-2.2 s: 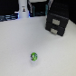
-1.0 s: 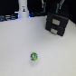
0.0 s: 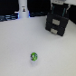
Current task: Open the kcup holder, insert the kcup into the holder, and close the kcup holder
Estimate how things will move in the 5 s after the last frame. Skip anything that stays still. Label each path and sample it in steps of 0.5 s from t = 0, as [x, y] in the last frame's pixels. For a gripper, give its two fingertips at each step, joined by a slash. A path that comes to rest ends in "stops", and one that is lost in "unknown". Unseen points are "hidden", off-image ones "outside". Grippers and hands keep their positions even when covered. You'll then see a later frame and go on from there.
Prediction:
black k-cup holder drawer with silver handle: [57, 21] [57, 21] [57, 21] [57, 21] [57, 21] [57, 23] [56, 24] [56, 26] [55, 28] [55, 30] [55, 30]
robot gripper with teal fingertips: [53, 13]/[63, 16] [53, 17]/[63, 20] [52, 22]/[62, 25] [53, 22]/[61, 25] [53, 23]/[60, 25] [52, 25]/[60, 27] [51, 28]/[59, 30] [50, 31]/[59, 33] [49, 34]/[58, 37] [47, 37]/[57, 41] [45, 37]/[56, 46]

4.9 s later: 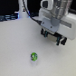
robot gripper with teal fingertips: [46, 37]/[57, 44] [40, 39]/[51, 51] [35, 42]/[43, 57] [35, 47]/[39, 64] [34, 52]/[36, 69] [33, 54]/[35, 70] [33, 54]/[35, 70] [33, 54]/[34, 70] [33, 54]/[35, 68] [33, 54]/[35, 66] [34, 54]/[36, 64]

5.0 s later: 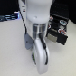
white k-cup with green lid: [35, 58] [44, 45] [51, 34] [56, 25] [61, 16] [64, 12] [63, 13] [62, 16] [61, 16] [61, 17] [60, 17]
robot gripper with teal fingertips: [34, 54]/[36, 64] [42, 40]/[46, 49] [48, 29]/[55, 35] [53, 20]/[61, 24] [58, 11]/[66, 14] [61, 8]/[70, 10] [60, 9]/[68, 11] [60, 12]/[67, 13] [59, 12]/[66, 14] [59, 13]/[65, 14] [58, 13]/[65, 14]

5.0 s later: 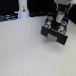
white k-cup with green lid: [60, 17] [58, 17] [57, 18] [56, 19] [56, 19] [56, 19] [57, 19] [57, 20] [56, 23] [56, 25] [55, 26]
robot gripper with teal fingertips: [58, 13]/[65, 14] [57, 14]/[63, 15] [55, 14]/[61, 16] [55, 15]/[61, 16] [54, 15]/[60, 17] [54, 16]/[60, 17] [54, 15]/[61, 16] [55, 16]/[61, 17] [54, 20]/[60, 21] [54, 21]/[61, 22] [53, 21]/[63, 23]

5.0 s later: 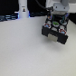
black k-cup holder drawer with silver handle: [55, 29] [55, 29] [55, 29] [55, 29] [55, 29] [56, 28] [56, 28] [56, 28] [56, 27] [56, 26] [56, 25]
robot gripper with teal fingertips: [53, 21]/[63, 23] [53, 21]/[64, 23] [50, 27]/[64, 28] [49, 35]/[64, 37] [50, 38]/[63, 40] [50, 38]/[61, 38] [51, 38]/[62, 37] [51, 37]/[62, 37] [51, 37]/[62, 36] [53, 36]/[63, 35] [55, 35]/[64, 33]

